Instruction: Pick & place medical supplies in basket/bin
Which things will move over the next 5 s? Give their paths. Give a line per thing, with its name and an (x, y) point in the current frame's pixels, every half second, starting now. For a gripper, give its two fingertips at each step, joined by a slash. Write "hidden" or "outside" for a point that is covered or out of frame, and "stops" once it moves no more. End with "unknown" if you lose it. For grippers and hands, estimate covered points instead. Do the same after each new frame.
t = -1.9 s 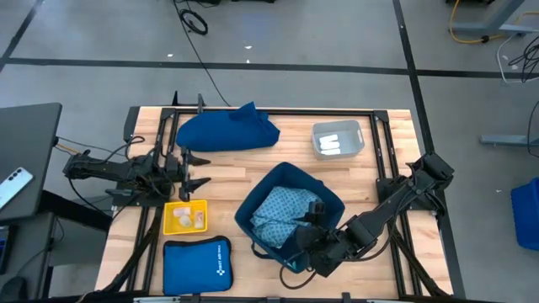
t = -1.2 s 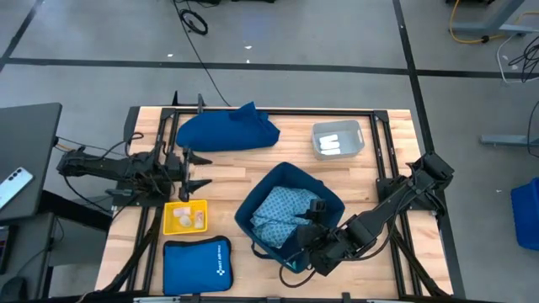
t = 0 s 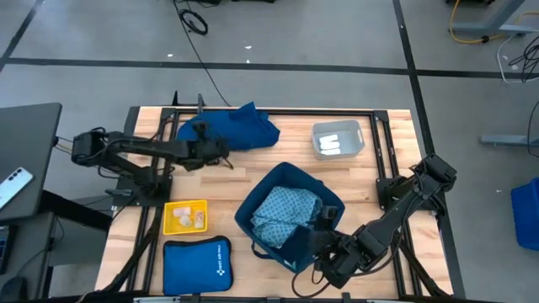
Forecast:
blue fabric pillow: (228, 130) (228, 130) (229, 129) (227, 129) (233, 132) (248, 137) (267, 161) (282, 193) (291, 213) stops
robot's left gripper: (210, 124)/(215, 141) (209, 132)/(216, 150) (211, 137)/(217, 153) (213, 144)/(213, 145) (222, 134)/(223, 135) (232, 111)/(233, 113) (269, 166)/(269, 168) (291, 211)/(291, 213) (294, 214)/(291, 225) (292, 218)/(286, 236) (273, 200)/(273, 219)
robot's right gripper: (304, 237)/(306, 222) (304, 237)/(307, 222) (306, 240)/(308, 225) (306, 244)/(307, 229) (305, 244)/(307, 229) (299, 233)/(303, 218) (312, 230)/(318, 214) (315, 232)/(322, 216) (315, 233)/(322, 217) stops

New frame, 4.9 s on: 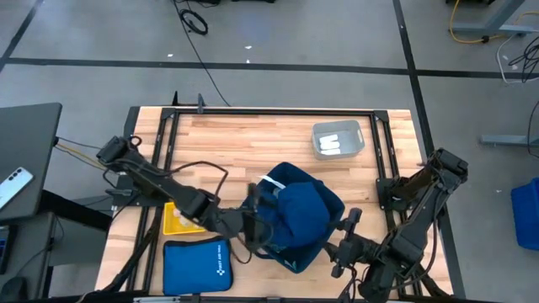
robot's left gripper: (281, 205)/(279, 225) (245, 211)/(242, 234) (204, 200)/(196, 221) (200, 195)/(193, 214) (201, 183)/(198, 202) (203, 178)/(201, 196) (208, 173)/(206, 191) (205, 170)/(204, 188) stops
robot's right gripper: (314, 236)/(319, 220) (336, 247)/(339, 228) (358, 262)/(357, 242) (377, 273)/(364, 258) (388, 261)/(374, 249) (363, 246)/(353, 232) (339, 221)/(333, 206) (345, 217)/(338, 203) (357, 214)/(350, 199) (350, 210)/(344, 196) (339, 192)/(337, 178)

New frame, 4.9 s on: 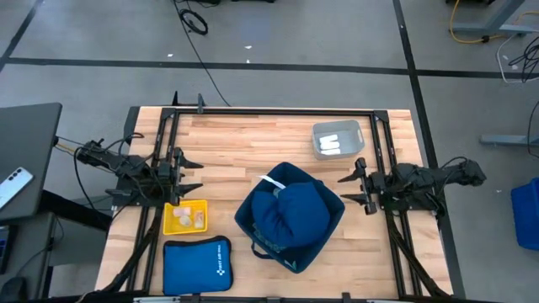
robot's left gripper: (204, 167)/(204, 184) (204, 167)/(204, 184) (207, 165)/(208, 181) (210, 166)/(209, 183) (210, 155)/(212, 171) (209, 151)/(212, 166) stops
robot's right gripper: (340, 196)/(337, 182) (337, 182)/(336, 168) stops

